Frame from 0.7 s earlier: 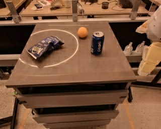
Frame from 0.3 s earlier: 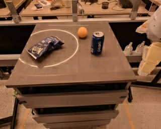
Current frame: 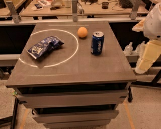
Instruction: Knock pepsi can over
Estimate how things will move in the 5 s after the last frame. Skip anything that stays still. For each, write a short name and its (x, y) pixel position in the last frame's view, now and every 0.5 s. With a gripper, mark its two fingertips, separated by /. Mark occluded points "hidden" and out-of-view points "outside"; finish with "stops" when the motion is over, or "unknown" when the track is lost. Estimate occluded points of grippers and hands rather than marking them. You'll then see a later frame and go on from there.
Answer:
blue pepsi can: (97, 44) (97, 44) (97, 44) (97, 44) (97, 44) (97, 44) (97, 44) (97, 44) (97, 43) (97, 40) (95, 37)
robot gripper: (137, 72)/(133, 29) (134, 65)/(132, 29) (130, 61)/(129, 30) (125, 58)/(126, 31) (118, 57)/(120, 33) (111, 56)/(113, 35) (104, 57)/(106, 36) (98, 55)/(100, 37) (94, 51)/(97, 38) (92, 46)/(95, 38) (92, 45)/(93, 36)

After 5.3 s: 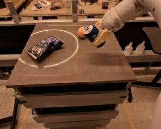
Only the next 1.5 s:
blue pepsi can: (94, 36) (94, 37) (94, 42) (93, 46)
robot gripper: (94, 45)/(92, 36) (96, 47)/(92, 37) (97, 50)/(92, 41) (97, 53)/(92, 44)

